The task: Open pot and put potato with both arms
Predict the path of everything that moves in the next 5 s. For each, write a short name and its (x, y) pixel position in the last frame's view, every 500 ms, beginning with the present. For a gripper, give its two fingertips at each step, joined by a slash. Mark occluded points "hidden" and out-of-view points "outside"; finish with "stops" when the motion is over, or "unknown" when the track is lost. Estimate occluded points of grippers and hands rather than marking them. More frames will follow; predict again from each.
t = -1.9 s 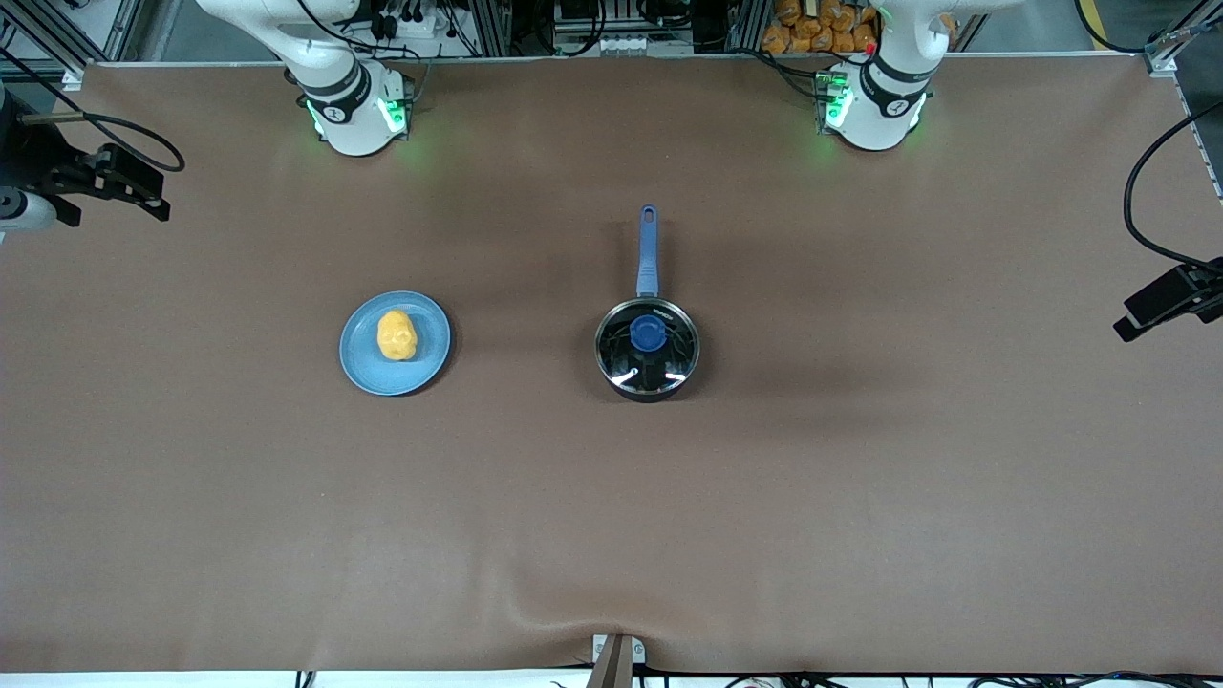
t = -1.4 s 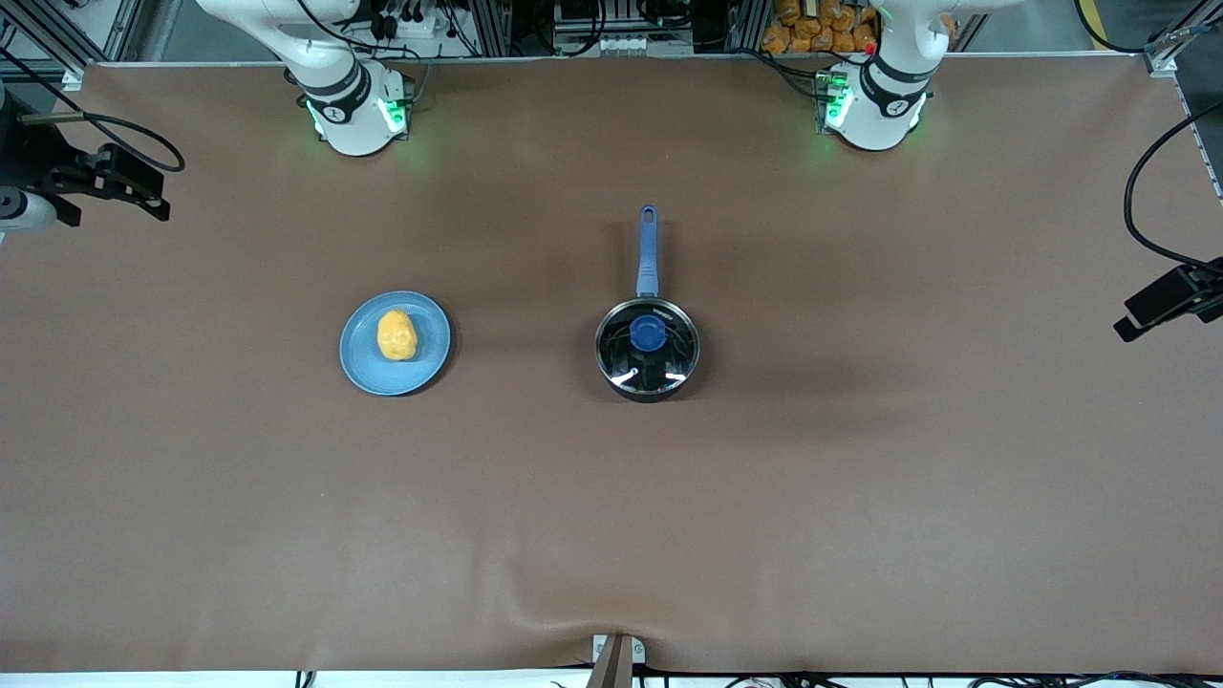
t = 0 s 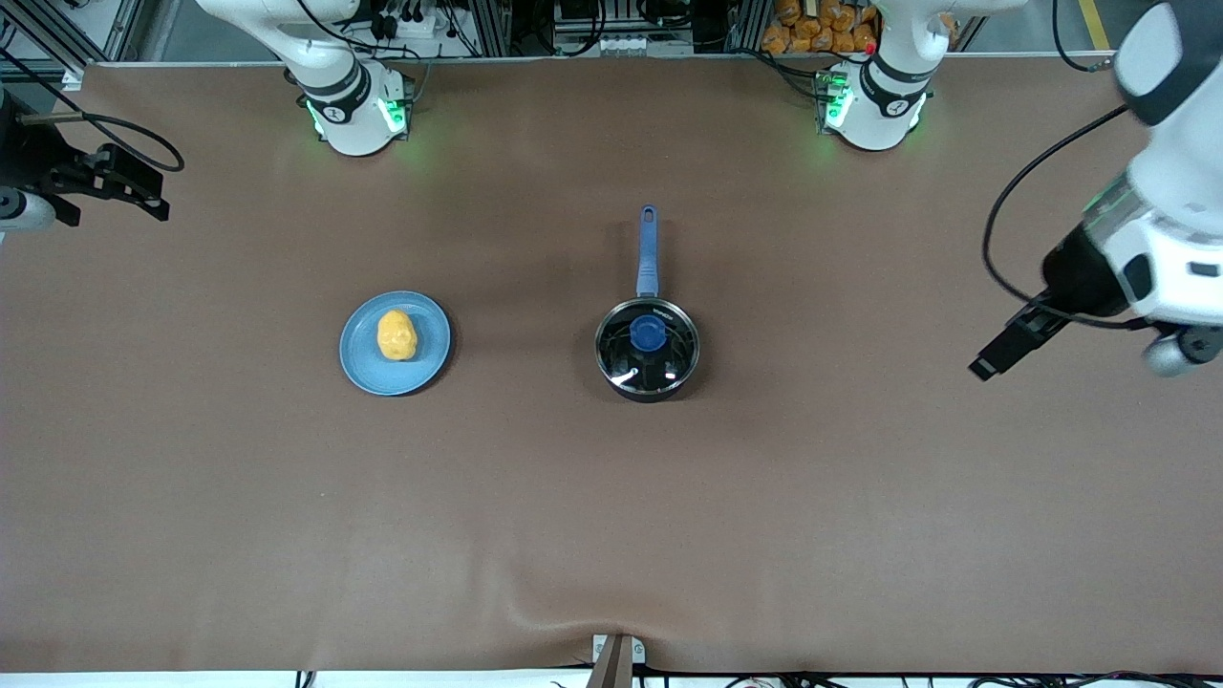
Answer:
robot's left gripper: (982, 372)/(1027, 330) (854, 370)/(907, 331) (723, 330)/(780, 296) (708, 322)/(771, 299) (644, 292)/(706, 284) (630, 308)/(690, 302) (616, 322)/(673, 319) (612, 320)/(665, 319) (616, 322)/(670, 321) (623, 324)/(674, 323) (631, 325)/(665, 324)

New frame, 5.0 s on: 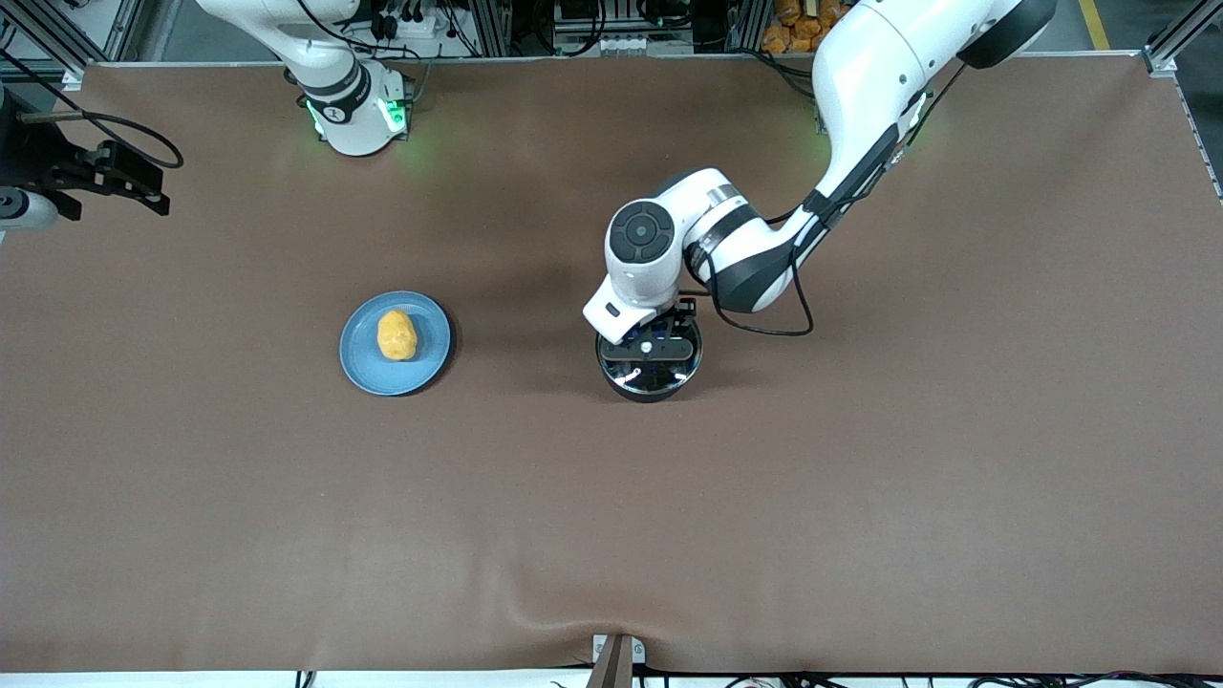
glass lid with blue knob: (650, 348) (653, 348) (677, 345) (746, 350) (848, 358) (945, 359) (964, 355) (928, 359) (896, 364) (890, 370) (889, 373)
yellow potato: (396, 334) (396, 334) (396, 334) (396, 334) (396, 334) (396, 334) (396, 334) (398, 334) (400, 334) (407, 333) (468, 332)
robot's left gripper: (631, 324)/(665, 324) (634, 328)/(668, 327) (651, 320)/(687, 316) (712, 327)/(751, 319) (820, 342)/(858, 330) (940, 347)/(981, 333) (934, 334)/(973, 325) (921, 343)/(955, 334) (879, 349)/(909, 344) (880, 358)/(913, 352) (896, 363)/(947, 354)
robot's right gripper: (82, 212)/(164, 207) (82, 212)/(164, 207) (84, 213)/(166, 208) (156, 238)/(230, 226) (262, 285)/(320, 267) (328, 319)/(379, 302) (356, 345)/(404, 328) (365, 353)/(412, 336) (379, 346)/(412, 334) (378, 340)/(413, 331) (443, 328)/(484, 323)

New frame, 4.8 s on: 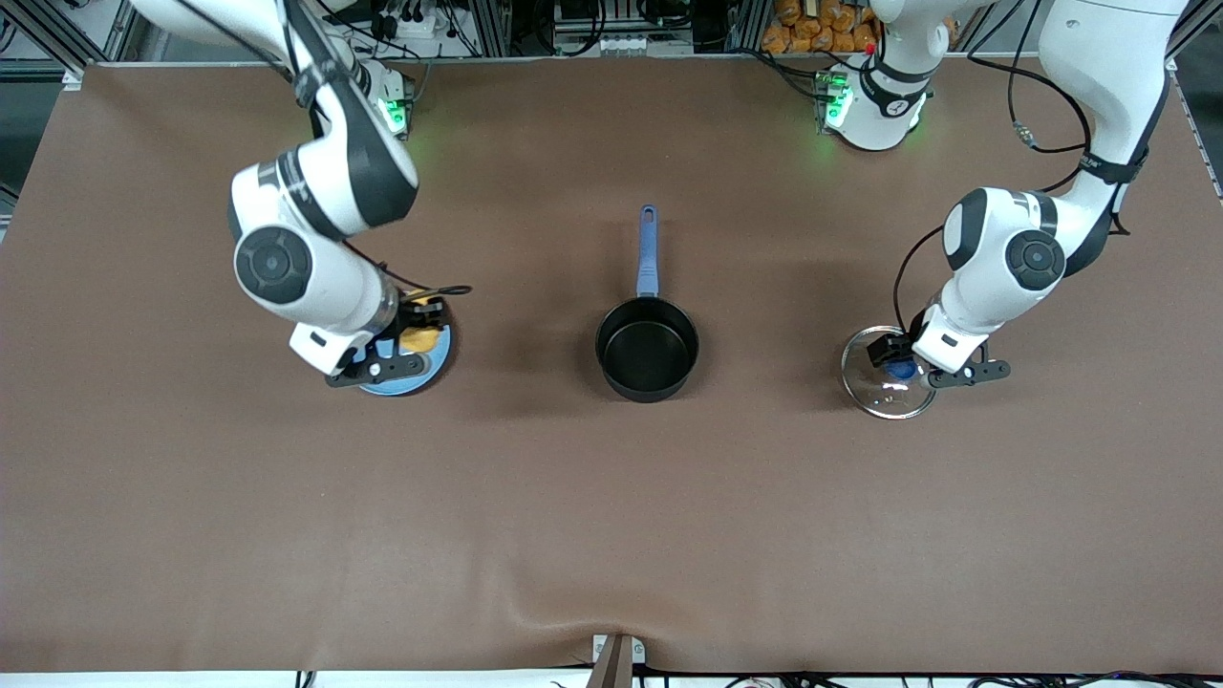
yellow potato: (419, 331) (518, 332) (624, 342) (646, 347) stops
robot's left gripper: (877, 363)/(924, 355) (949, 330)/(1014, 319) (1032, 301)/(1109, 284) (1077, 293)/(1156, 279) (1089, 291)/(1166, 278) (1081, 291)/(1158, 279) (1075, 292)/(1152, 280) (1074, 292)/(1150, 280) (1074, 292)/(1150, 280) (1067, 292)/(1143, 281) (1030, 311)/(1102, 300)
robot's right gripper: (398, 331)/(438, 324) (498, 333)/(539, 331) (607, 335)/(646, 334) (625, 357)/(661, 354) (634, 349)/(668, 345) (631, 351)/(665, 348) (623, 348)/(673, 345) (599, 348)/(658, 348) (482, 393)/(543, 398) (342, 397)/(405, 409) (188, 362)/(262, 371)

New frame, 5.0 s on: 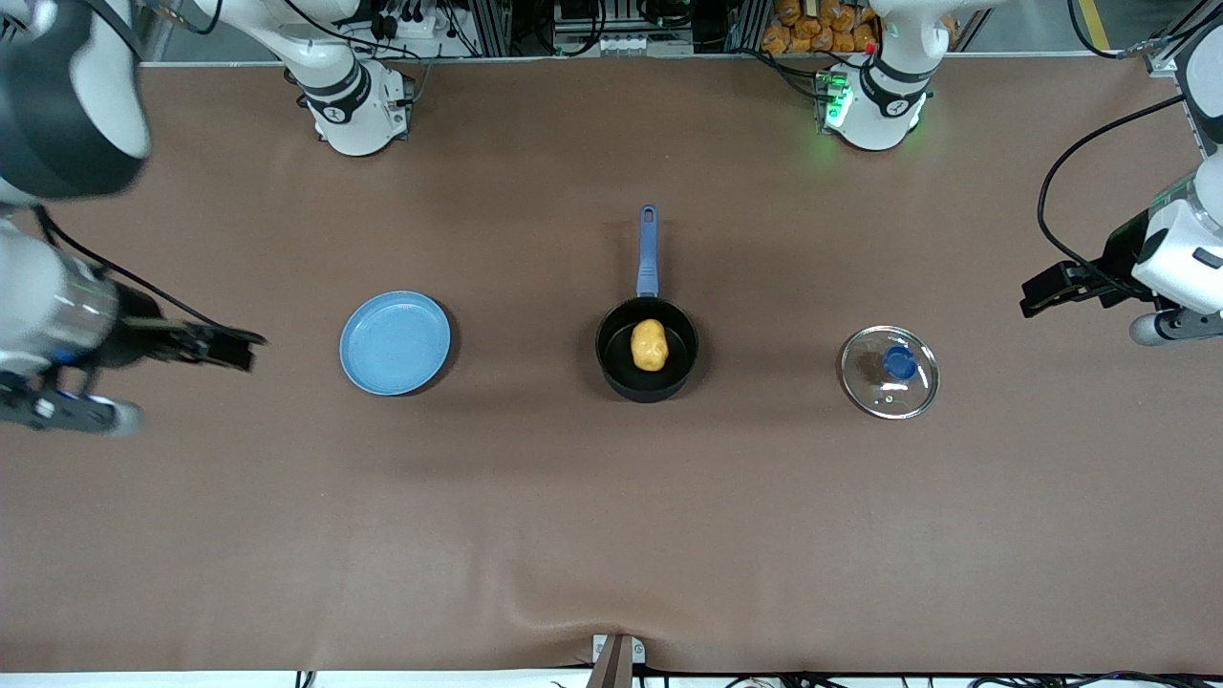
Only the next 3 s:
robot's left gripper: (1028, 311)/(1100, 301) (999, 321)/(1067, 311) (1006, 323)/(1075, 313) (1037, 328)/(1109, 316) stops
robot's right gripper: (173, 353)/(248, 362) (102, 239)/(189, 242) (105, 224)/(191, 225) (91, 240)/(175, 241) stops

